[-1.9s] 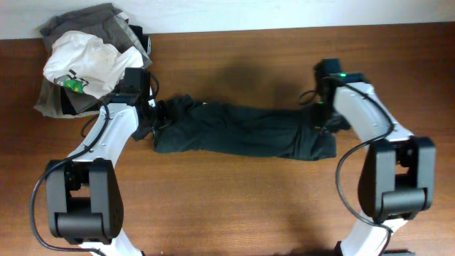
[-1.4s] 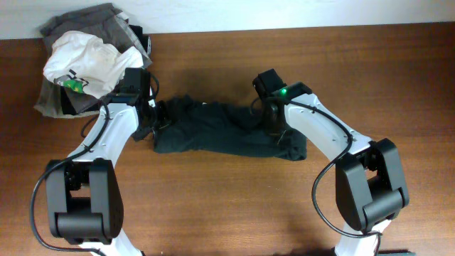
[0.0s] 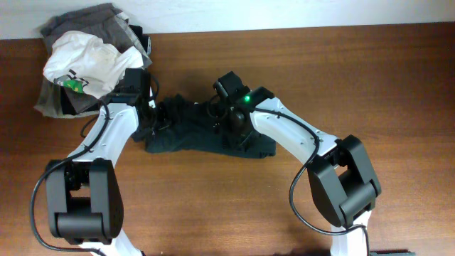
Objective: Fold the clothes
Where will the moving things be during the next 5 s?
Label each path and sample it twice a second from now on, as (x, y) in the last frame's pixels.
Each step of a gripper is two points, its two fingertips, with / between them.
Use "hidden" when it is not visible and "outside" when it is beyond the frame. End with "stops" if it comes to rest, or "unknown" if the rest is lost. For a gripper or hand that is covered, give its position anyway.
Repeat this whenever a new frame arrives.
black shirt with white letters: (210, 130) (211, 130) (211, 130) (212, 129) (213, 129) (215, 130) (217, 131) stops
robot's left gripper: (148, 132)/(176, 119) (148, 133)/(176, 120) (145, 133)/(174, 121) (134, 134)/(159, 123) (156, 126)/(176, 116) (169, 132)/(170, 132) (176, 109)/(177, 109) (217, 119)/(226, 120) (222, 122)/(250, 123) (211, 97)/(240, 95) (180, 132)/(201, 129)
robot's right gripper: (220, 128)/(246, 131) (241, 123)/(241, 123) (236, 135)/(254, 137) (245, 119)/(279, 120) (243, 122)/(277, 122) (245, 124)/(279, 124) (242, 138)/(248, 138) (242, 143)/(248, 144) (298, 96)/(309, 101) (303, 84)/(316, 89) (229, 86)/(236, 87)

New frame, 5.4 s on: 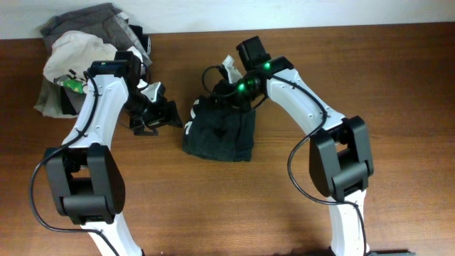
black shirt with white letters: (219, 131) (219, 131) (219, 131) (219, 133) (220, 134) (222, 134) (235, 137) (243, 138) stops
robot's left gripper: (158, 134)/(181, 126) (158, 133)/(181, 126) (157, 133)/(181, 125) (157, 133)/(181, 125) (157, 132)/(181, 124) (157, 132)/(181, 124) (157, 130)/(181, 122) (155, 128)/(183, 120) (154, 124)/(181, 115) (152, 124)/(180, 115) (204, 104)/(226, 103)
robot's right gripper: (205, 108)/(214, 111) (209, 126)/(209, 126) (235, 138)/(235, 138) (268, 159)/(268, 159) (220, 99)/(233, 99) (217, 119)/(217, 119) (245, 122)/(245, 122) (249, 141)/(280, 140) (221, 136)/(221, 136) (240, 167)/(241, 167) (269, 115)/(301, 119)

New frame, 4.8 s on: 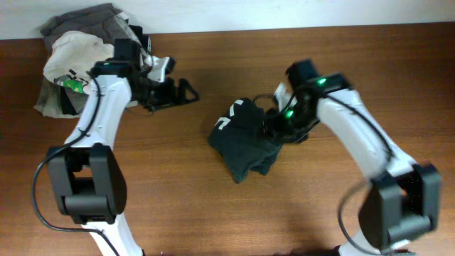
black shirt with white letters: (246, 139) (248, 138) (250, 139) (256, 133) (204, 59) (135, 28) (112, 30) (102, 35) (98, 38) stops
robot's left gripper: (175, 103)/(199, 98) (213, 116)/(234, 114) (228, 129)/(245, 125) (247, 127)/(248, 127) (191, 46)/(193, 46) (110, 8)/(112, 8) (86, 56)/(92, 52) (59, 53)/(73, 42) (74, 21)/(74, 21) (90, 45)/(90, 45) (115, 41)/(116, 41)
robot's right gripper: (258, 136)/(277, 140) (273, 119)/(307, 122) (274, 120)/(307, 122) (277, 123)/(310, 125) (282, 128)/(315, 130) (283, 131)/(316, 132) stops

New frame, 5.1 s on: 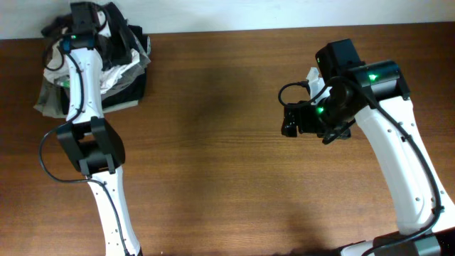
robot's left gripper: (119, 50)/(120, 50) (109, 45)/(118, 42) (172, 69)/(197, 75) (151, 122)/(188, 133) (146, 162)/(188, 173) (151, 160)/(192, 171) (153, 159)/(193, 170) (153, 159)/(193, 170) (153, 159)/(193, 170) (153, 159)/(193, 170) (155, 156)/(195, 167)
robot's right gripper: (284, 132)/(317, 134) (289, 125)/(324, 126) (342, 190)/(383, 185) (343, 191)/(383, 189) (350, 181)/(392, 185) (351, 181)/(393, 185) (368, 176)/(408, 189) (333, 149)/(371, 150) (318, 157)/(356, 151) stops

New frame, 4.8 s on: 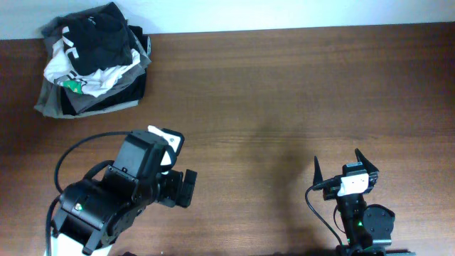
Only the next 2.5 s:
robot's left gripper: (151, 166)/(191, 177) (131, 157)/(169, 157) (123, 165)/(159, 162) (106, 167)/(145, 161) stops

